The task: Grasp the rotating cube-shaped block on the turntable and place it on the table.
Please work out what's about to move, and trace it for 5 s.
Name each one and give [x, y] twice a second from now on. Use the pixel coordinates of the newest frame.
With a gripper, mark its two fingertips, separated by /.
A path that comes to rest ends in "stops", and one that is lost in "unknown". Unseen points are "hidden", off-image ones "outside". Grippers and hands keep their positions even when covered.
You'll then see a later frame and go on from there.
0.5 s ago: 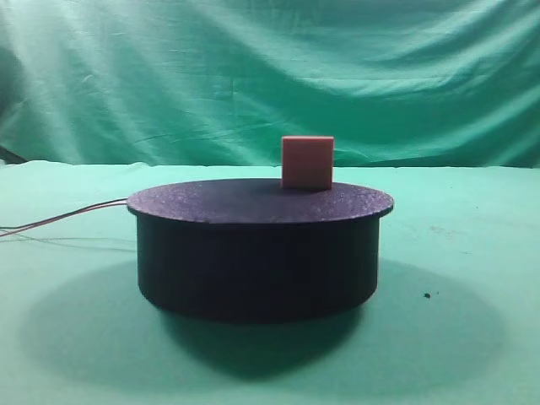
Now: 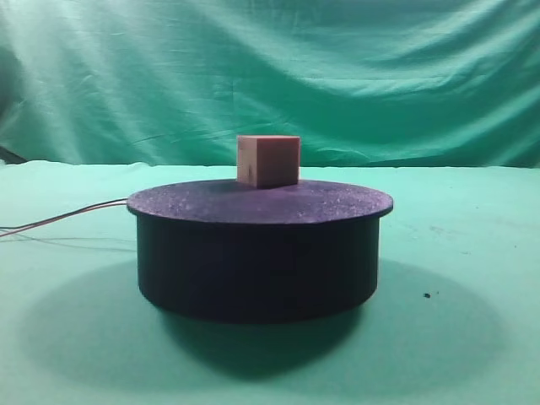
pink cube block: [267, 161] [231, 164] [194, 166] [190, 170] [209, 176] [277, 178] [330, 174] [355, 120] [510, 135] [518, 259] [518, 264]
black robot gripper: outside outside outside outside outside [415, 100]/[462, 111] [288, 73]/[422, 128] [328, 122]/[390, 123] [479, 140]/[538, 135] [446, 195]/[538, 188] outside

